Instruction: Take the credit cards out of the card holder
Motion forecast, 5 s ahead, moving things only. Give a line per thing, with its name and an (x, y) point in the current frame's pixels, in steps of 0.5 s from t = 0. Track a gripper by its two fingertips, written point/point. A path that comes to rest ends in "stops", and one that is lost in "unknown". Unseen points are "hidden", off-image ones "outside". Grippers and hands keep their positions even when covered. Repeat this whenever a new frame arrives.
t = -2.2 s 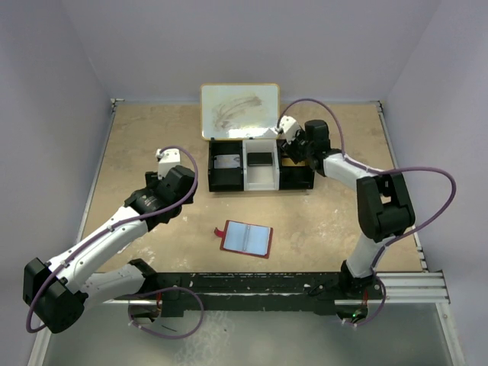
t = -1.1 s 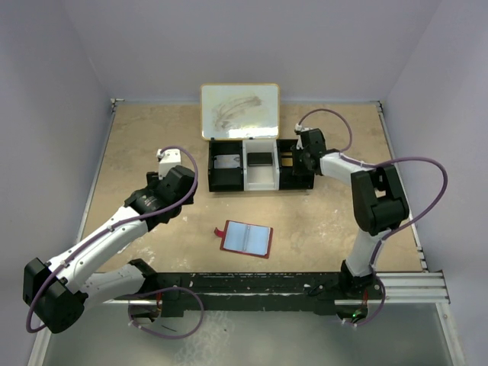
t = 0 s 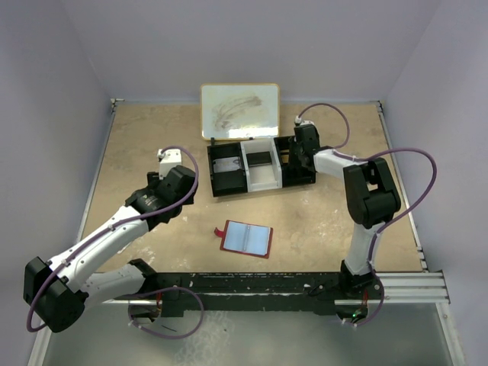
robot's left gripper: (162, 193)/(184, 192) (162, 193)/(184, 192) (162, 193)/(184, 192) (162, 193)/(184, 192) (162, 193)/(184, 192) (201, 204)/(218, 203) (225, 230)/(240, 232) (220, 236)/(234, 237) (221, 236)/(231, 237) stops
robot's right gripper: (290, 161)/(295, 161) (291, 159)/(302, 160) (291, 162)/(309, 165) (253, 215)/(266, 217) (256, 232)/(269, 235) (254, 234)/(266, 237) (254, 232)/(265, 236) (253, 235)/(264, 239) (249, 236)/(256, 238) (245, 231)/(245, 231) (248, 231)/(248, 231)

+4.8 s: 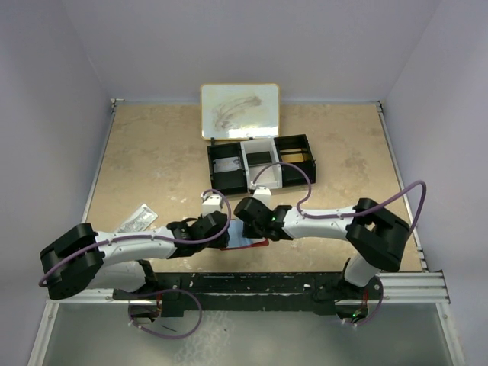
robot's left gripper: (221, 237)/(229, 237) (222, 237)/(231, 237) (222, 233)/(232, 233) (226, 232)/(236, 232) (225, 235)/(236, 234) (229, 232)/(237, 231) (235, 236)/(240, 235) (239, 236)/(241, 236) (230, 232)/(235, 232) (243, 226)/(247, 226) (237, 234)/(241, 234)
robot's right gripper: (247, 231)/(247, 231) (250, 232)/(250, 232) (253, 234)/(253, 234) (253, 234)/(253, 234) (253, 234)/(253, 234) (253, 234)/(253, 234) (252, 234)/(252, 234) (253, 234)/(253, 234) (267, 228)/(275, 230) (256, 232)/(258, 232) (261, 229)/(267, 229)

